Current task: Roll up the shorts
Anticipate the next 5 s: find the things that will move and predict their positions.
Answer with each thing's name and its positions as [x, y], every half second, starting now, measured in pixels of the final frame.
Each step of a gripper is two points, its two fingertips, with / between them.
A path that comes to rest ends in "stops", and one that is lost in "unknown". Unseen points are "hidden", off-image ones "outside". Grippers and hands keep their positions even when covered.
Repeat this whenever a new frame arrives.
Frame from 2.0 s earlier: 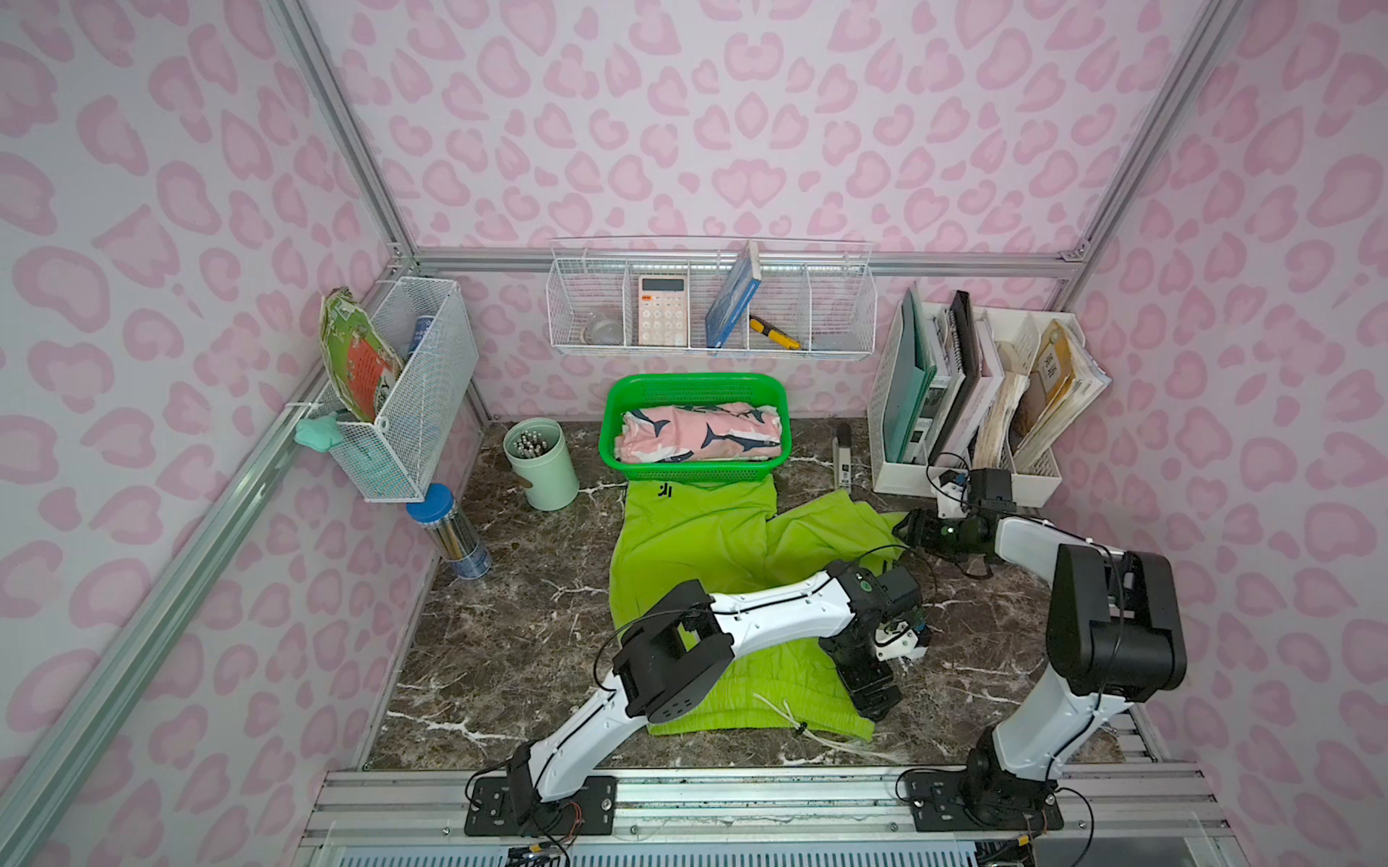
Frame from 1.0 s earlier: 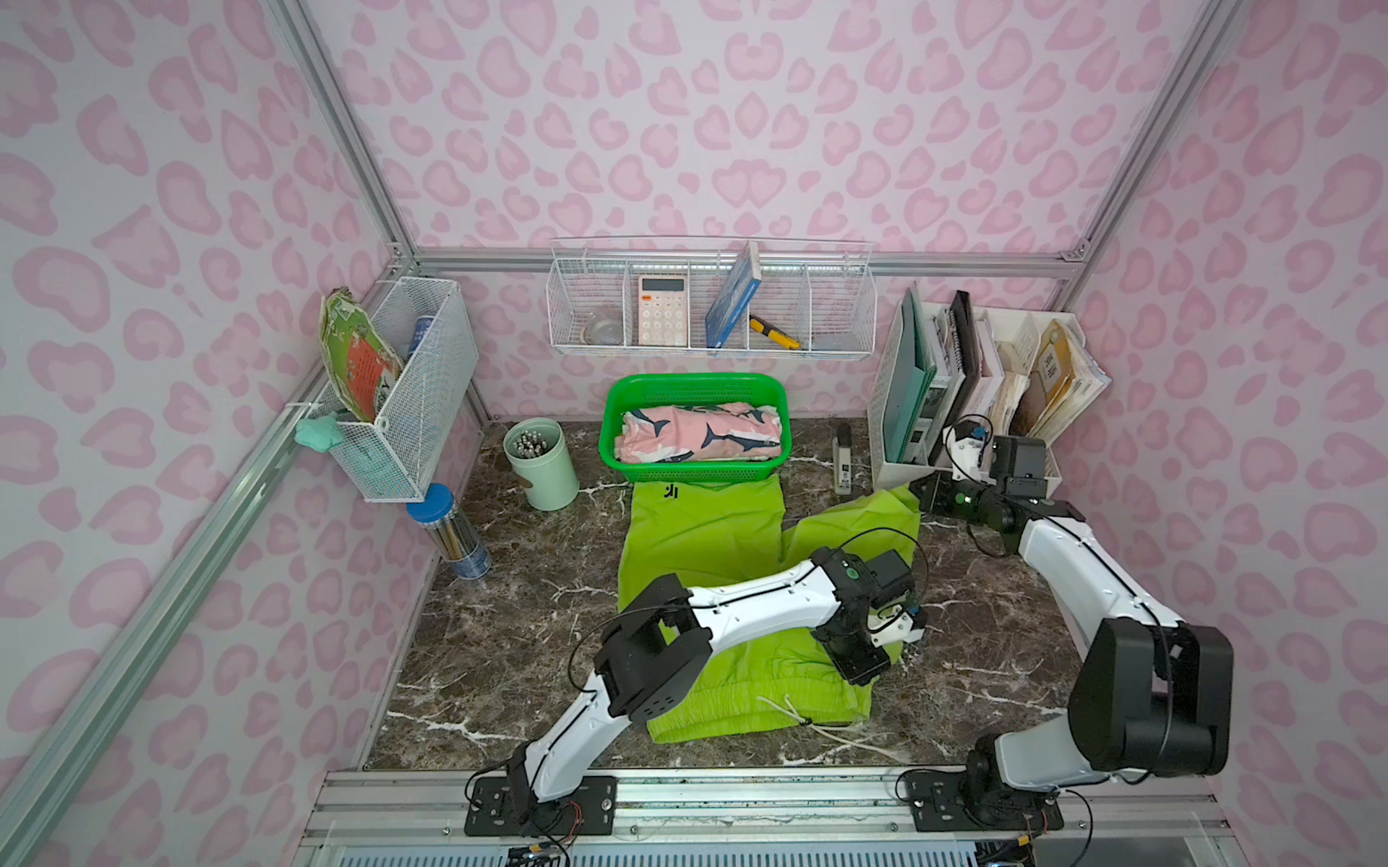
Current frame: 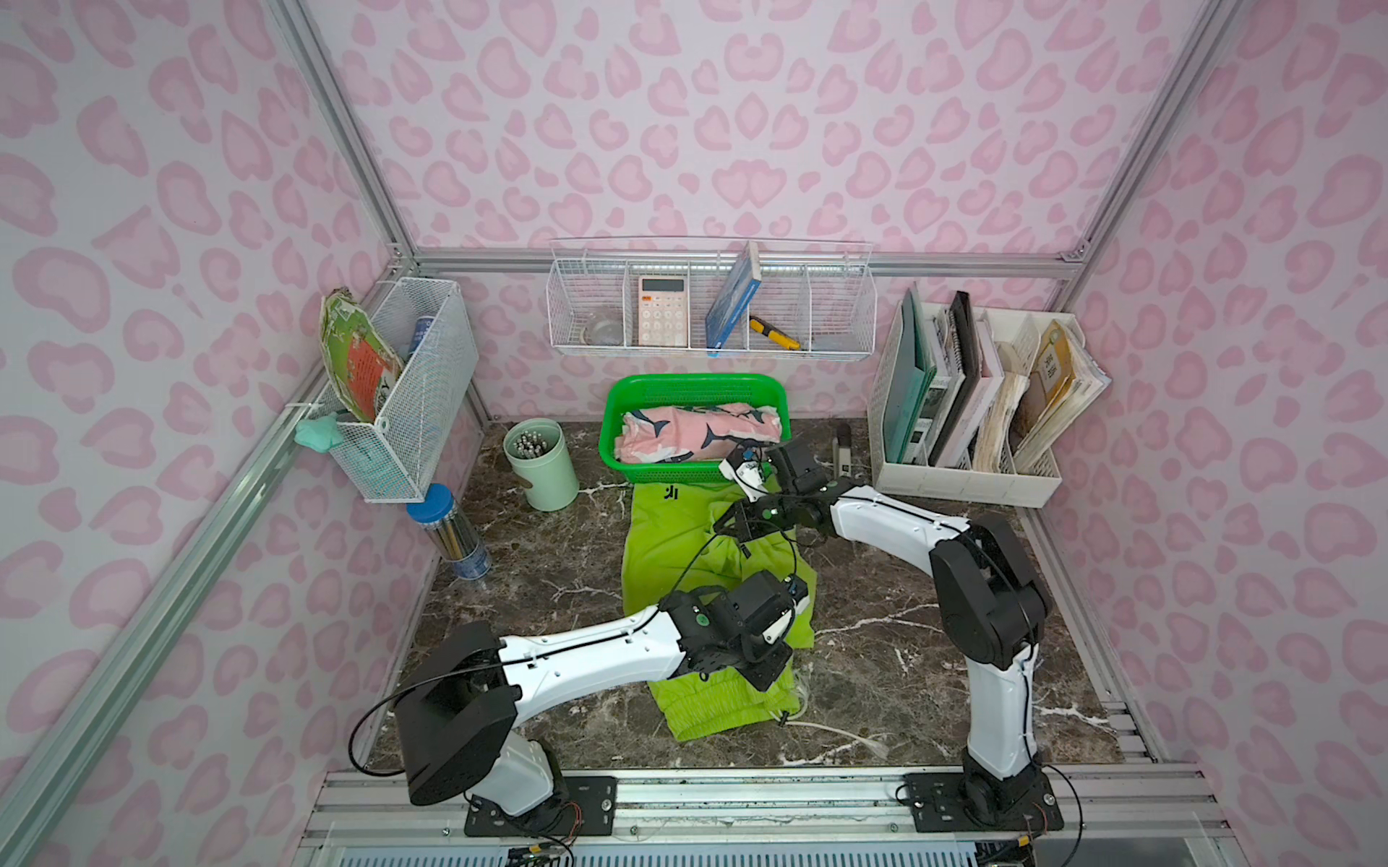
lime green shorts: [716, 598] [729, 596] [784, 598] [766, 590] [753, 585] [749, 585] [743, 588] [737, 590] [766, 581] [791, 575] [796, 574]
robot's left gripper: [776, 656]/[779, 658] [798, 656]/[801, 658] [826, 667]/[829, 670] [792, 649]/[795, 652] [742, 641]/[745, 643] [687, 599]/[745, 618] [673, 567]/[685, 569] [678, 589]/[680, 589] [712, 624]/[714, 624] [741, 649]/[743, 650] [737, 639]/[739, 639]
robot's right gripper: [715, 527]/[715, 527] [766, 558]/[767, 558] [850, 555]/[851, 555] [817, 462]/[818, 462] [739, 472]/[740, 472] [727, 463]/[755, 463] [794, 533]/[796, 533] [795, 581]/[796, 581] [831, 563]/[833, 563] [847, 537]/[848, 536] [797, 558]/[830, 543]

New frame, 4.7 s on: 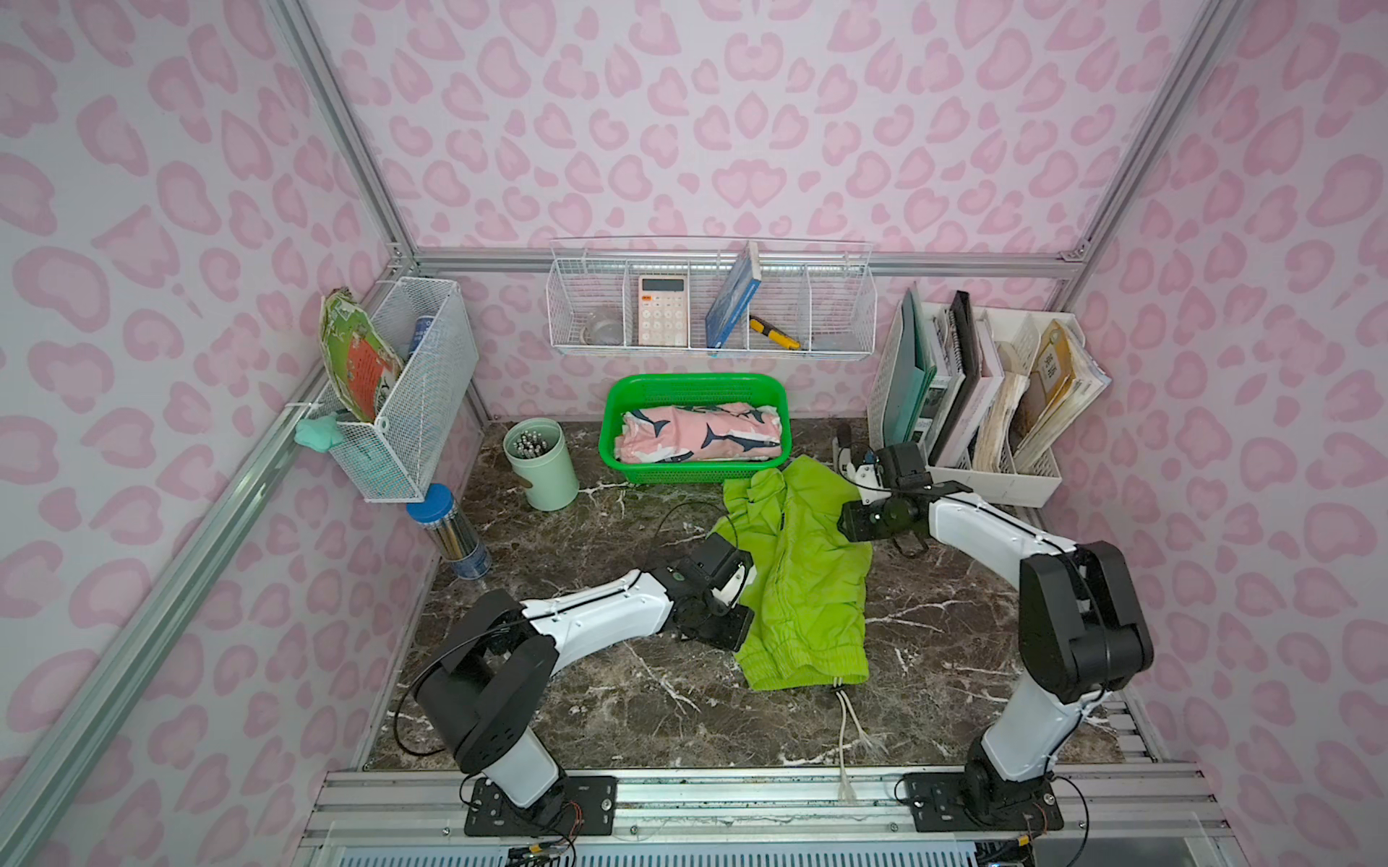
lime green shorts: [796, 574] [796, 574] [796, 574] [790, 574] [787, 576] [786, 579] [783, 581] [778, 581] stops
robot's left gripper: [742, 639]/[743, 640] [733, 646]/[735, 646] [733, 650]/[735, 650] [740, 649]/[742, 650] [724, 645]/[725, 646] [723, 583]/[725, 583] [747, 528]/[779, 538] [736, 521]/[772, 534] [745, 526]/[745, 526] [718, 505]/[720, 506] [720, 508]/[751, 512]
robot's right gripper: [838, 525]/[859, 523] [783, 601]/[815, 583] [775, 651]/[795, 641] [760, 626]/[762, 625] [739, 653]/[760, 646] [796, 575]/[815, 571] [818, 586]/[832, 586] [811, 610]/[824, 610] stops

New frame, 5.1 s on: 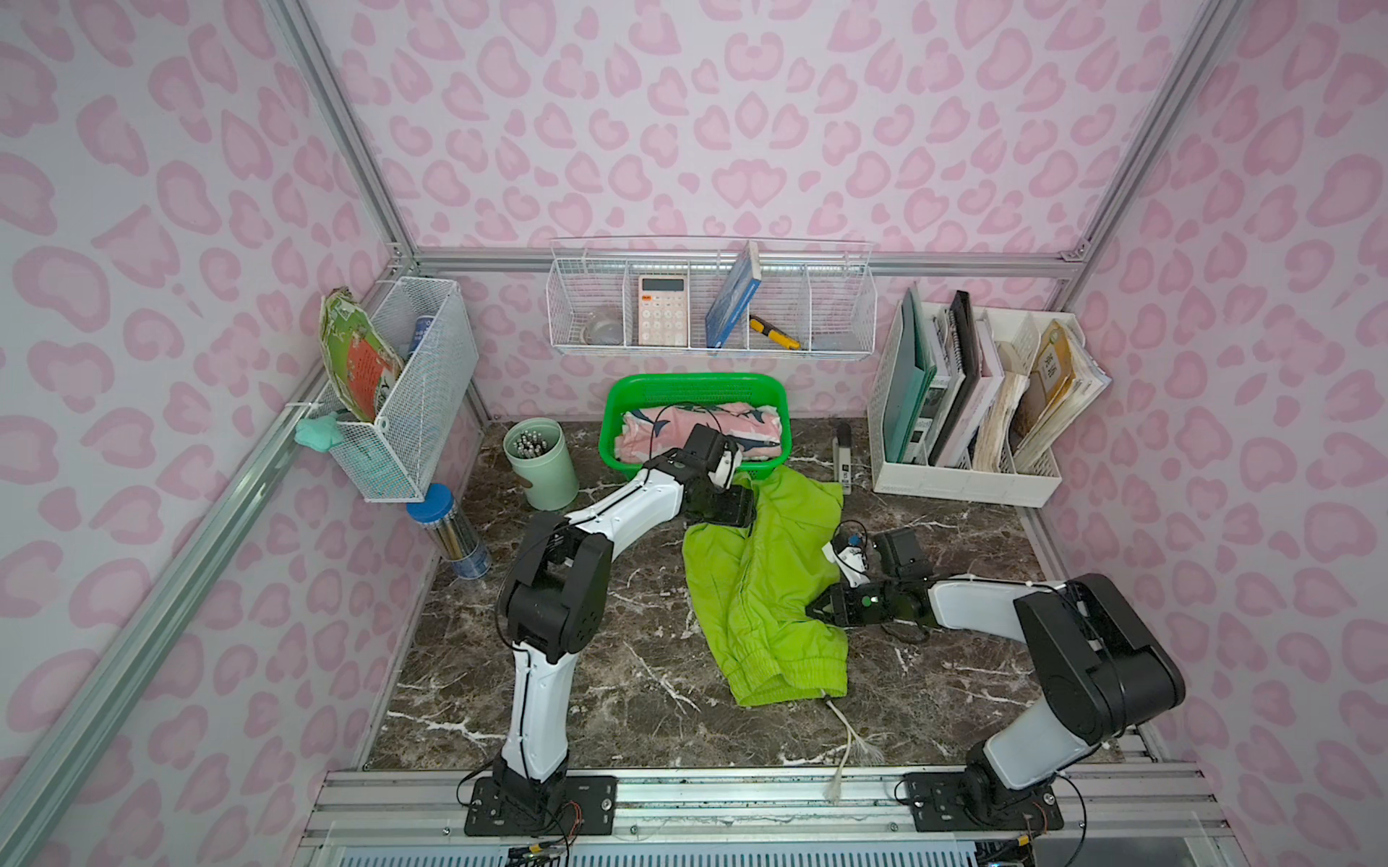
robot's left gripper: [725, 514]/[756, 516] [744, 526]/[770, 527] [735, 534]/[737, 535] [711, 523]/[713, 524] [680, 542]/[705, 544] [683, 512]/[727, 514] [759, 596]/[761, 596] [733, 583]/[734, 583] [731, 548]/[733, 548] [773, 628]/[775, 628] [760, 653]/[762, 653]
robot's right gripper: [809, 616]/[816, 616] [808, 616]/[816, 616] [807, 617]/[814, 617] [801, 612]/[811, 612] [805, 607]/[831, 606] [829, 618]/[863, 620] [819, 649]/[848, 652] [807, 644]/[832, 649] [806, 643]/[831, 647] [812, 650]/[836, 656] [801, 658]/[820, 659]

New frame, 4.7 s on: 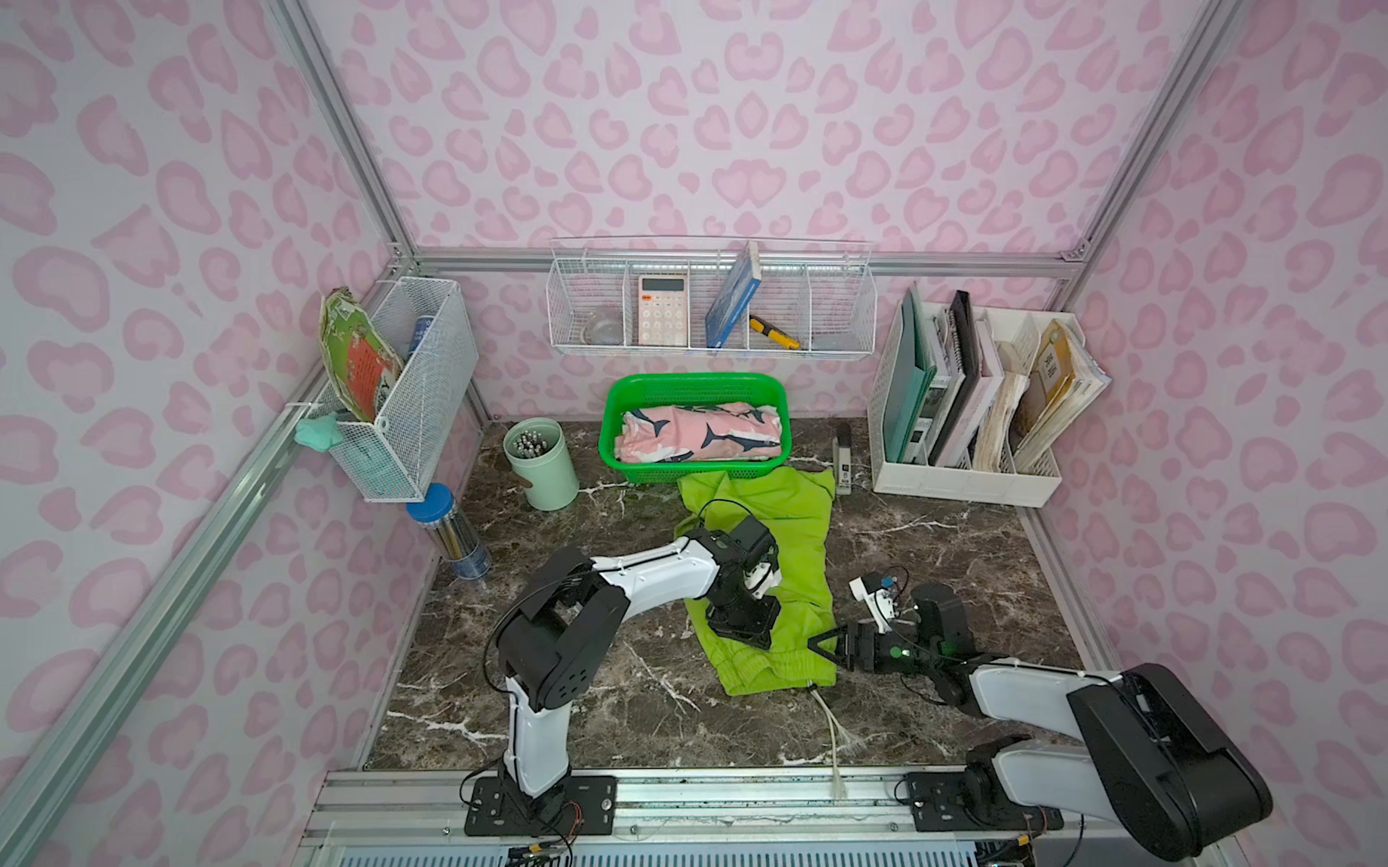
robot's left gripper: [767, 646]/[768, 646] [756, 650]/[758, 650] [760, 651]/[761, 651] [758, 640]/[759, 640] [743, 590]/[776, 602] [752, 602]/[782, 650] [774, 606]/[795, 664] [778, 601]/[799, 657] [778, 609]/[800, 666] [775, 610]/[795, 660] [780, 625]/[783, 632]
robot's right gripper: [811, 651]/[832, 655] [793, 662]/[812, 662] [778, 660]/[793, 663] [784, 666]/[787, 667] [783, 652]/[786, 654] [785, 621]/[787, 623] [787, 621]/[789, 624] [793, 619]/[795, 622] stops

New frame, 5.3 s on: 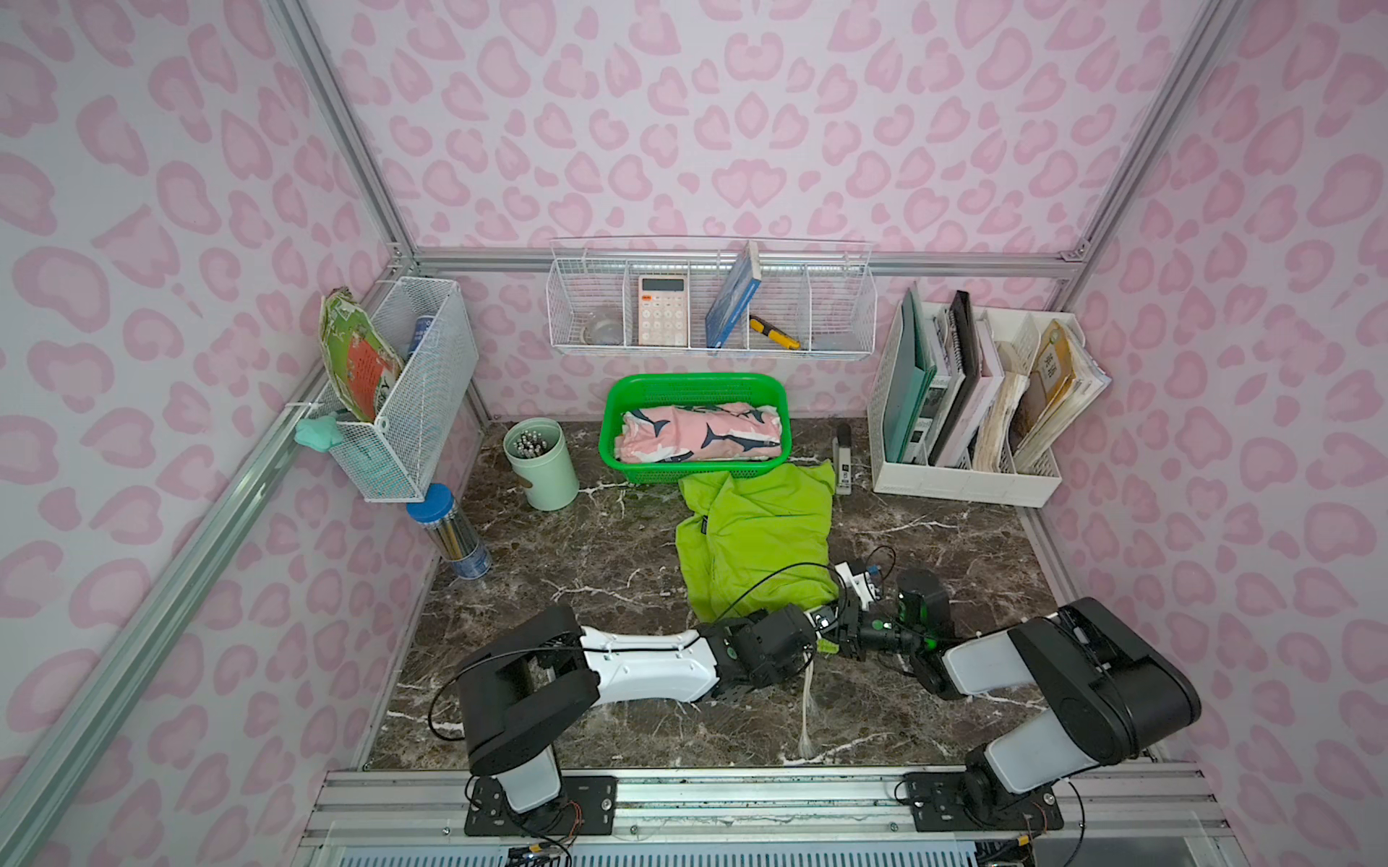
robot's left gripper: [775, 628]/[778, 634] [767, 637]/[771, 644] [771, 652]/[774, 658] [778, 650]/[781, 653] [770, 648]/[774, 650] [769, 649]/[772, 650] [767, 649]/[771, 650] [768, 650]/[772, 652] [755, 618]/[774, 631] [688, 563]/[714, 584] [706, 558]/[727, 596]
robot's right gripper: [796, 619]/[800, 627] [830, 588]/[847, 596] [857, 589]/[887, 576] [825, 617]/[854, 579] [818, 690]/[820, 631] [816, 674]/[808, 621] [807, 661]/[799, 616] [802, 643]/[802, 641] stops

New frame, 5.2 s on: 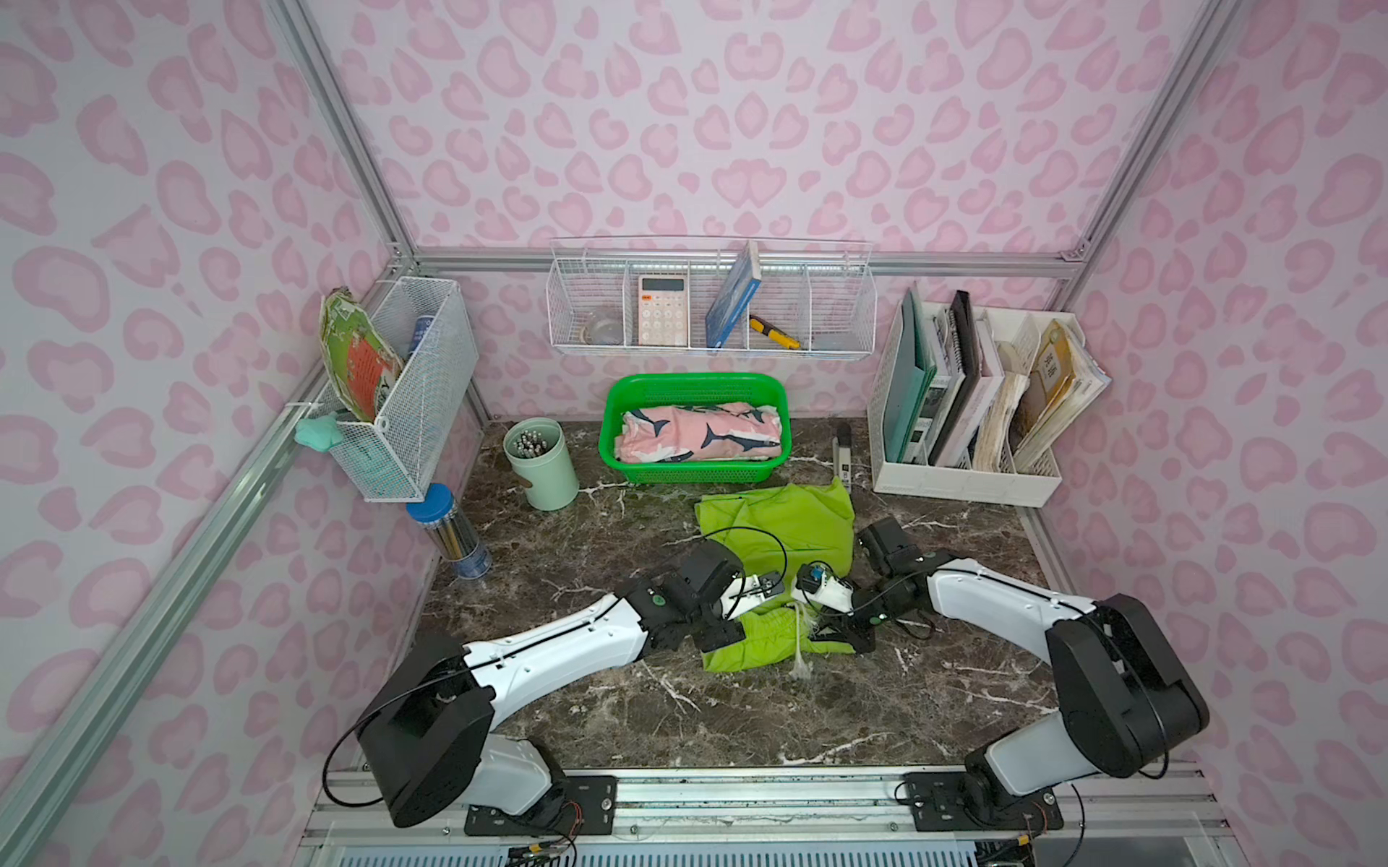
robot's left gripper: [722, 580]/[736, 622] [731, 586]/[741, 628] [736, 580]/[746, 620] [738, 577]/[755, 620] [764, 626]/[776, 669] [768, 628]/[770, 632] [769, 618]/[771, 621] [773, 620]/[775, 622] [772, 628]/[774, 629] [731, 611]/[758, 641] [738, 594]/[754, 653]
robot's right gripper: [810, 637]/[811, 634] [814, 632]/[814, 629] [816, 629]/[816, 626] [815, 627]/[815, 624] [814, 621]/[815, 619] [816, 622]/[816, 619] [822, 621]/[832, 581] [823, 649]/[824, 600] [809, 610]/[809, 609] [814, 616]/[814, 611] [810, 625]/[810, 620]

